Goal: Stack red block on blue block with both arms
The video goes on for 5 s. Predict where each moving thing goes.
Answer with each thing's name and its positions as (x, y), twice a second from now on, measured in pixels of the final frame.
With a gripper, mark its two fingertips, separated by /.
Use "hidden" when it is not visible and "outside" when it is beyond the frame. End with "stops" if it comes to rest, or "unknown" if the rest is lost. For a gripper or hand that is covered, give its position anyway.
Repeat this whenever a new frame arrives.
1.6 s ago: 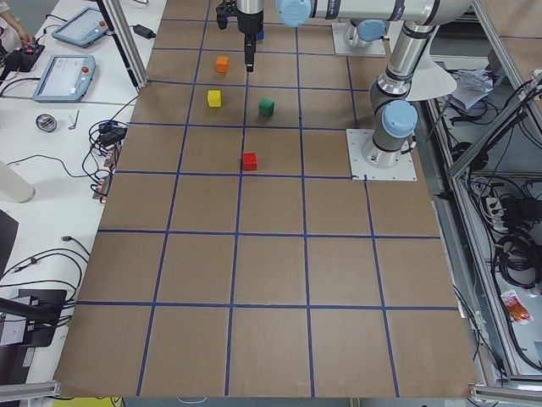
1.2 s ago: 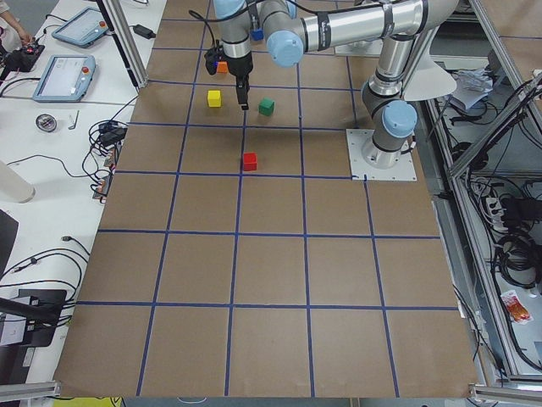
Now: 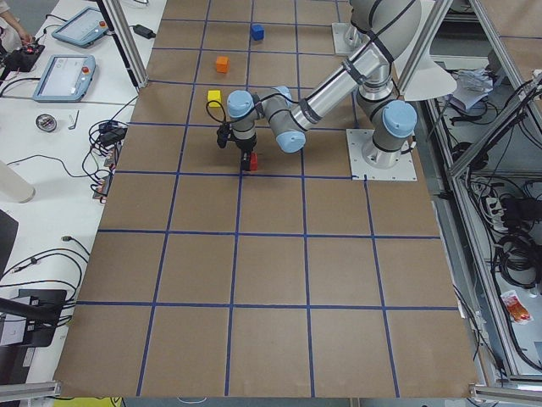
red block: (250, 161) (250, 159) (248, 129) (247, 99) (247, 77) stops
right gripper: (246, 170)/(246, 159) (246, 164)/(247, 156) (246, 134)/(246, 127) (245, 104)/(245, 97) (245, 82)/(245, 75) (246, 82)/(247, 75) (241, 84)/(242, 77) (234, 86)/(235, 78) (234, 83)/(234, 76) (238, 76)/(239, 69) (243, 69)/(244, 63)

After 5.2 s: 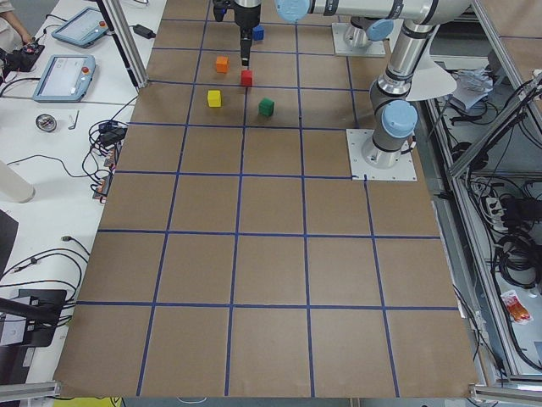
red block: (246, 78) (246, 78) (246, 78) (246, 78) (246, 78) (245, 71) (244, 48) (243, 25) hidden hidden hidden
left gripper: (245, 45)/(245, 38) (243, 60)/(244, 53) (241, 75)/(242, 68) (242, 78)/(243, 71) (244, 81)/(244, 74) (242, 75)/(243, 69) (242, 52)/(243, 46) (241, 29)/(242, 23) (245, 23)/(245, 17) (249, 21)/(250, 15) (254, 19)/(254, 14)

